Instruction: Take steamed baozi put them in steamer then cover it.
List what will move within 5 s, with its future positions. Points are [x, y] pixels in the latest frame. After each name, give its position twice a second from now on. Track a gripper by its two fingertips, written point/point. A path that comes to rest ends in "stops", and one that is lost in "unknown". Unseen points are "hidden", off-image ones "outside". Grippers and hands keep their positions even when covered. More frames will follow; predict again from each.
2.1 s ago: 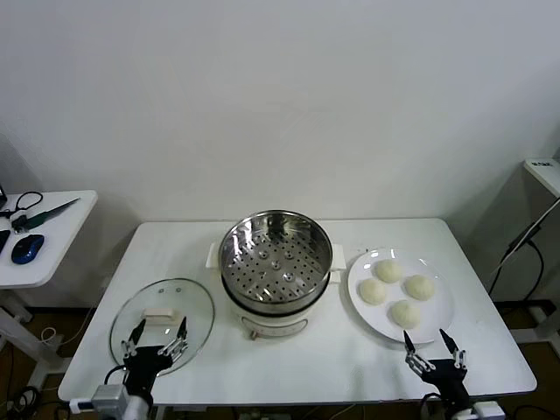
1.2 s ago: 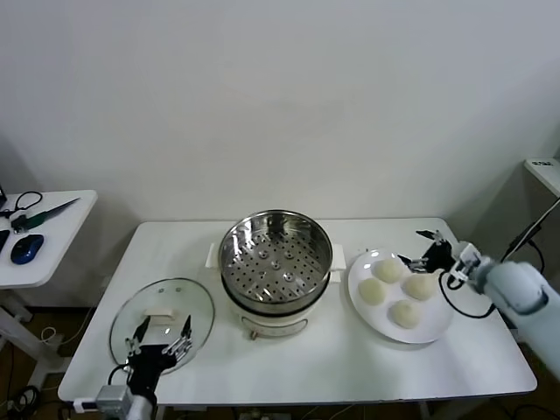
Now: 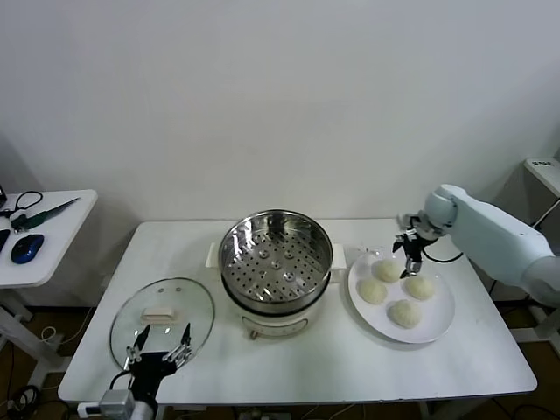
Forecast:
white baozi: [388, 270] [387, 269] [384, 261] [332, 224] [292, 226] [279, 240] [276, 240] stops
robot's right gripper: [394, 256]/[401, 282] [389, 260]/[394, 284] [383, 240]/[389, 259] [308, 202]/[326, 220] [271, 231]/[295, 238] [270, 238]/[293, 242] [263, 234]/[292, 242] [306, 206]/[333, 227] [373, 234]/[387, 263] [380, 268]/[388, 297] [374, 276]/[379, 304]

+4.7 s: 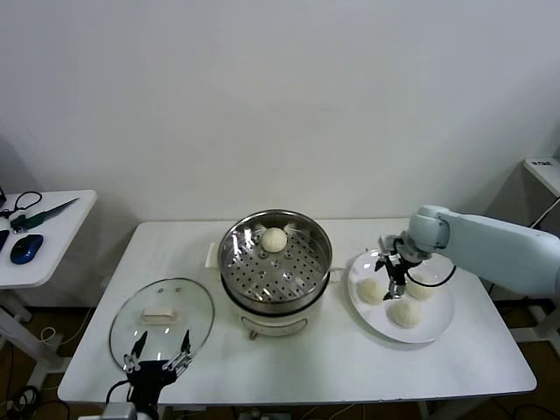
white baozi: [373, 291] [371, 290] [354, 254] [337, 218] [306, 233] [276, 248] [245, 263] stops
robot's right gripper: [378, 275]/[384, 304] [373, 278]/[377, 303] [372, 263]/[376, 285] [321, 204]/[327, 229] [258, 228]/[265, 254] [247, 245]/[253, 269] [246, 244]/[253, 275] [309, 227]/[319, 258] [391, 261]/[401, 292] [407, 290]/[416, 321] [405, 298]/[413, 328]

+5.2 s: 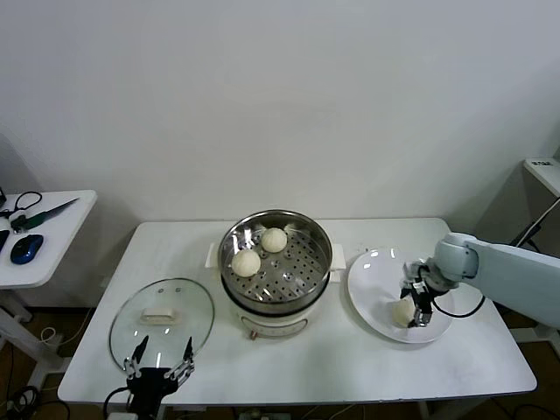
white baozi: [404, 312] [399, 297] [353, 232] [318, 257] [283, 283] [274, 286] stops
white baozi: hidden hidden [419, 287] [419, 287] [419, 287] [419, 287] [419, 287] [419, 287] [419, 287] [419, 286] [401, 278]
robot's right gripper: [405, 300]/[411, 328] [395, 279]/[403, 305] [332, 220]/[353, 244] [273, 264]/[304, 274] [263, 284]/[293, 288] [258, 275]/[293, 281] [339, 216]/[369, 236] [412, 239]/[428, 268] [425, 267]/[435, 296] [421, 274]/[428, 302] [419, 273]/[425, 296]

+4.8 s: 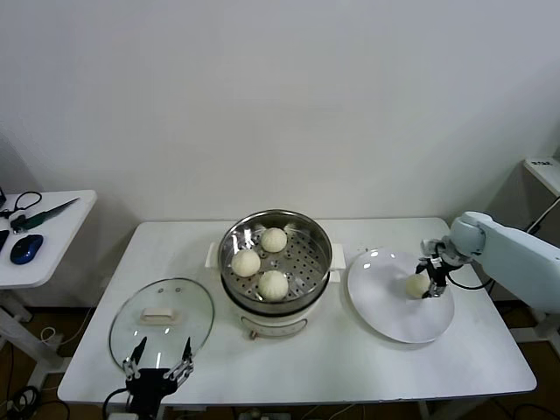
white baozi: [418, 285] [376, 267] [333, 248] [306, 242] [302, 255] [301, 261] stops
robot's left gripper: [147, 336]/[189, 336] [149, 336]/[191, 337] [150, 335]/[192, 335] [147, 335]/[189, 335] [147, 333]/[189, 333] [147, 332]/[189, 332] [144, 323]/[186, 323] [146, 312]/[188, 314] [136, 302]/[178, 308] [112, 289]/[145, 302] [138, 307]/[153, 323]
robot's right gripper: [420, 276]/[426, 300] [407, 246]/[413, 269] [332, 209]/[340, 236] [304, 236]/[312, 261] [301, 248]/[310, 273] [299, 232]/[310, 262] [319, 181]/[313, 213] [383, 175]/[359, 199] [428, 239]/[397, 253] [443, 314]/[408, 322] [442, 339]/[407, 344]

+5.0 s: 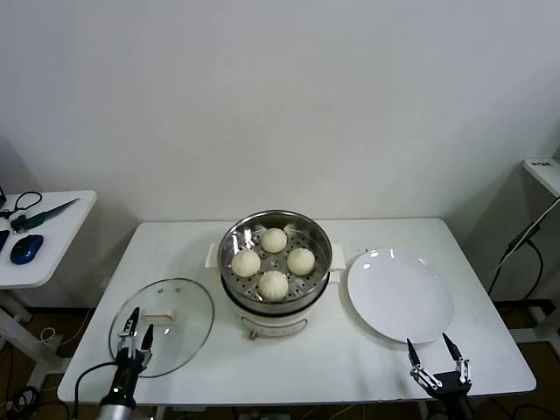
glass lid with white handle: [162, 327] [162, 327] [162, 327] [159, 328] [147, 296] [147, 262] [202, 249] [263, 246] [270, 251] [275, 256] [276, 256]
robot's left gripper: [138, 307]/[153, 323] [147, 301]/[158, 317] [151, 297]/[157, 308] [155, 303]/[156, 305] [141, 280]/[142, 281] [137, 233]/[138, 235] [191, 217]/[192, 220] [251, 215]/[252, 217] [269, 223]/[270, 225] [269, 226]/[270, 228] [271, 228]/[271, 230]
robot's right gripper: [442, 339]/[407, 344] [441, 347]/[405, 351] [437, 350]/[400, 354] [438, 347]/[402, 350] [438, 345]/[402, 348] [437, 344]/[400, 348] [433, 339]/[396, 344] [438, 340]/[401, 344] stops

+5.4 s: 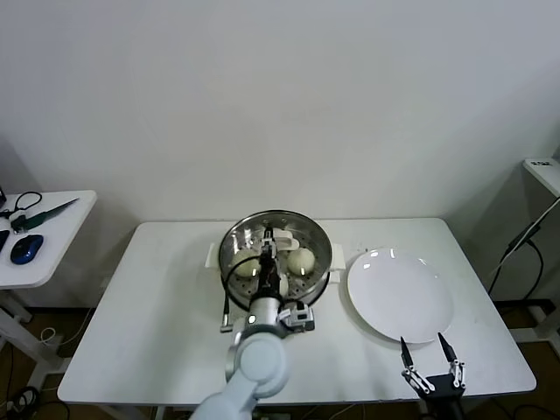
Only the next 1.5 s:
robot's left gripper: [269, 225]/[272, 238] [239, 220]/[261, 245] [174, 260]/[212, 274] [155, 294]/[193, 299]
robot's right gripper: [437, 339]/[400, 343] [442, 336]/[404, 338] [445, 329]/[406, 331] [444, 331]/[407, 332]

